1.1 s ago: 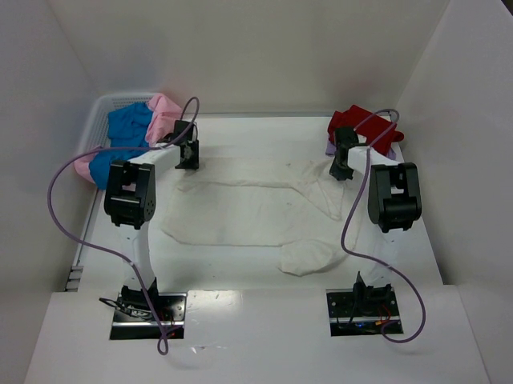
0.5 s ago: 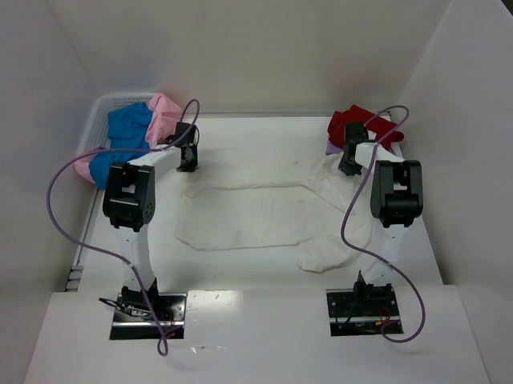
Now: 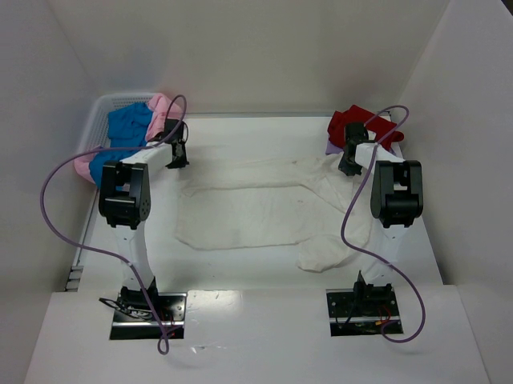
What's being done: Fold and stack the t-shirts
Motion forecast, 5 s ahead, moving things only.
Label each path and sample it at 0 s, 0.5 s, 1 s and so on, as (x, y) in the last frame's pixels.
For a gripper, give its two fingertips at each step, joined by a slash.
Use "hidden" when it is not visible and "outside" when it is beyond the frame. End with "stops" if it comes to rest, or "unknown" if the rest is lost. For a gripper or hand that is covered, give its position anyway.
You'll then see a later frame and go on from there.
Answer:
robot's left gripper: (176, 167)/(178, 166) (169, 167)/(179, 166) (190, 168)/(206, 168) (186, 193)/(202, 191) (179, 195)/(191, 194) (181, 191)/(183, 191) (179, 191)/(186, 191) (185, 188)/(192, 188) (187, 188)/(196, 187) stops

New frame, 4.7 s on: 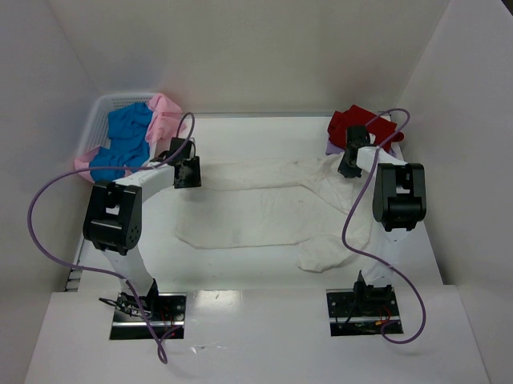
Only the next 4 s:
robot's left gripper: (188, 186)/(199, 184) (191, 187)/(195, 187) (187, 190)/(187, 190) (179, 190)/(179, 190) (175, 188)/(193, 188) (191, 162)/(211, 162) (205, 167)/(223, 166) (207, 170)/(224, 170) (206, 173)/(224, 173)
robot's right gripper: (347, 176)/(347, 176) (347, 176)/(347, 176) (347, 176)/(347, 176) (346, 176)/(346, 176) (346, 176)/(346, 176) (333, 168)/(349, 175) (316, 170)/(333, 177) (317, 181)/(322, 182) (314, 181)/(314, 181)

